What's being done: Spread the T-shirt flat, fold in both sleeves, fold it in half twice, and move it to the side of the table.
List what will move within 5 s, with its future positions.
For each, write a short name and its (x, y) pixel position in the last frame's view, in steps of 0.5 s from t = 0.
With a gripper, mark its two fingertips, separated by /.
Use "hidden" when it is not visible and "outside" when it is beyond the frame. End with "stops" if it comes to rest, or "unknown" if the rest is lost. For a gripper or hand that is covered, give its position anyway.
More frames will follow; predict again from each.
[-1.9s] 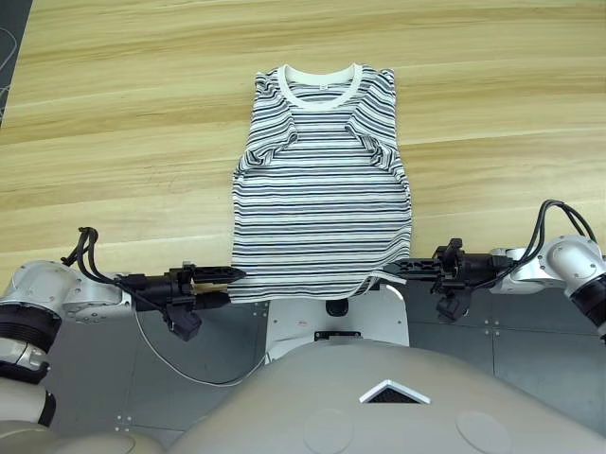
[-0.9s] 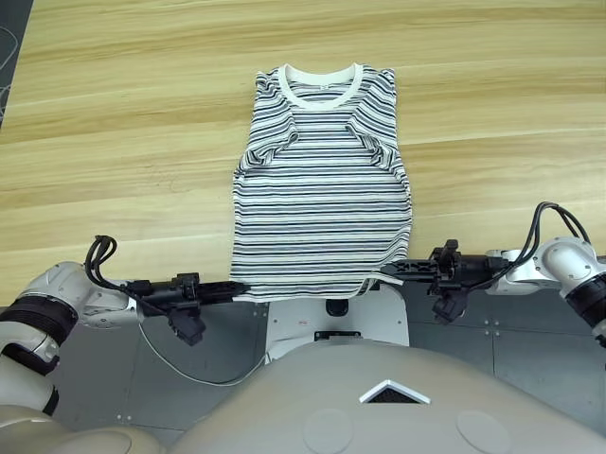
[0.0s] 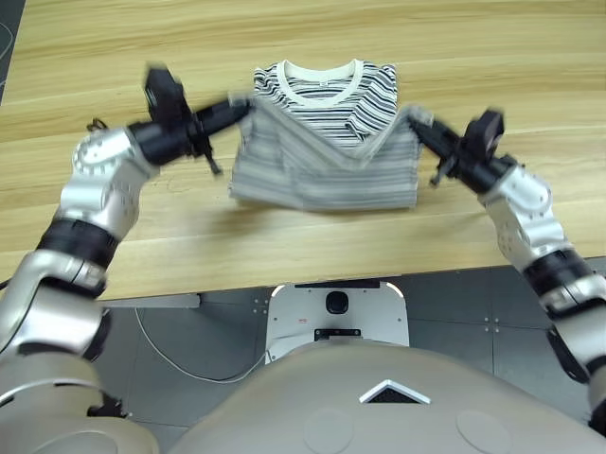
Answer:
black and white striped T-shirt: (325, 141) (333, 98) (324, 108) (324, 148) (333, 172) (337, 166) (339, 162) (338, 150) (337, 140) (335, 146) (335, 146)
left gripper: (252, 102)/(253, 106) (243, 45)/(246, 49) (242, 20)/(246, 24) (271, 202)/(273, 208) (267, 231)/(266, 238) (247, 189)/(247, 196) (249, 142)/(252, 146) (248, 100)/(250, 104) (238, 91)/(247, 95) (180, 46)/(219, 54) (279, 37)/(285, 75)
right gripper: (411, 117)/(408, 121) (431, 33)/(427, 37) (401, 53)/(398, 58) (410, 201)/(409, 206) (425, 236)/(424, 242) (432, 186)/(430, 192) (428, 132)/(425, 136) (419, 103)/(417, 106) (427, 74)/(418, 78) (491, 54)/(456, 61) (497, 48)/(465, 51)

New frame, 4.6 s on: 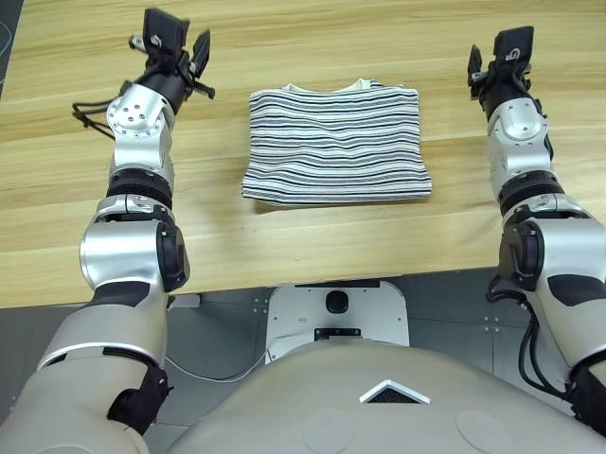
black and white striped T-shirt: (335, 146) (335, 146) (361, 157) (387, 169) (399, 163) (411, 156) stops
left gripper: (166, 21)/(208, 29) (307, 41)/(304, 86) (334, 109)/(333, 148) (362, 178)/(362, 210) (356, 109)/(374, 129) (349, 41)/(386, 48) (343, 28)/(376, 36) (336, 99)/(333, 124) (351, 145)/(328, 180) (372, 149)/(350, 182) (373, 154)/(352, 182)
right gripper: (512, 39)/(474, 44) (493, 50)/(463, 53) (515, 52)/(485, 51) (537, 54)/(508, 49) (556, 47)/(520, 57) (575, 39)/(532, 64) (555, 70)/(518, 103) (478, 157)/(465, 190) (434, 209)/(434, 241) (442, 210)/(438, 238) (439, 207)/(436, 233)

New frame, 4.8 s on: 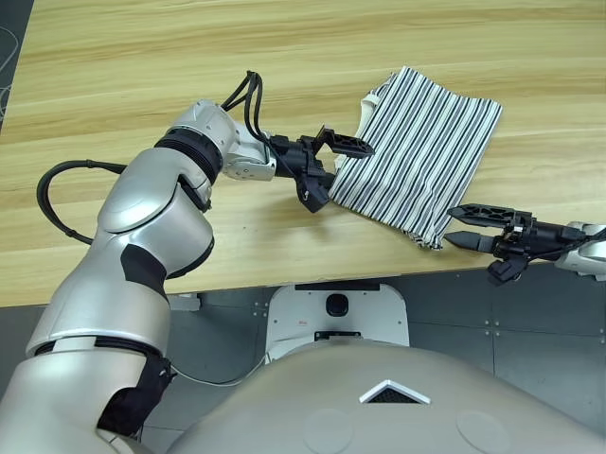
black and white striped T-shirt: (415, 154) (415, 154) (416, 158) (417, 164) (408, 176) (404, 176) (407, 160) (408, 152) (412, 143) stops
left gripper: (374, 151)/(351, 183) (371, 158)/(353, 182) (363, 171)/(352, 185) (356, 183)/(351, 189) (347, 206)/(344, 211) (346, 196)/(344, 201) (357, 145)/(357, 150) (366, 116)/(367, 122) (363, 88)/(376, 97) (321, 40)/(360, 50) (242, 0)/(301, 1)
right gripper: (447, 211)/(442, 236) (427, 200)/(426, 228) (414, 205)/(416, 225) (406, 216)/(408, 224) (418, 225)/(420, 234) (432, 209)/(431, 217) (441, 163)/(437, 167) (451, 139)/(447, 144) (467, 134)/(450, 137) (503, 99)/(461, 110) (502, 57)/(451, 87)

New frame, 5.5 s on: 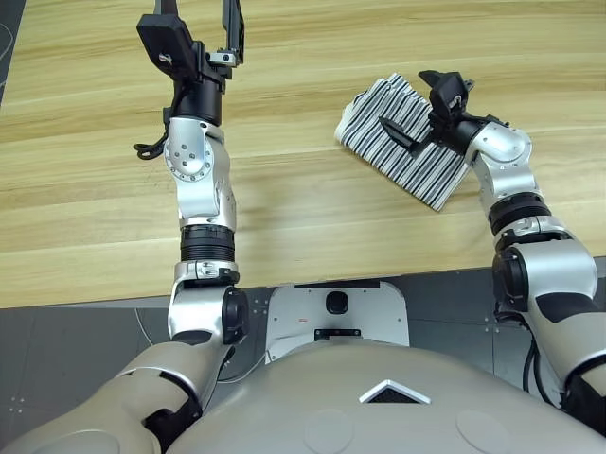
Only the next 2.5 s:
black and white striped T-shirt: (411, 141) (454, 124) (514, 131) (526, 132) stops
left gripper: (163, 0)/(231, 0) (158, 0)/(225, 0) (121, 0)/(191, 0) (122, 43)/(184, 38) (133, 96)/(184, 84) (139, 128)/(185, 113)
right gripper: (419, 73)/(380, 117) (481, 80)/(427, 112) (585, 47)/(543, 61) (562, 77)/(516, 83) (506, 123)/(454, 123) (472, 151)/(417, 147)

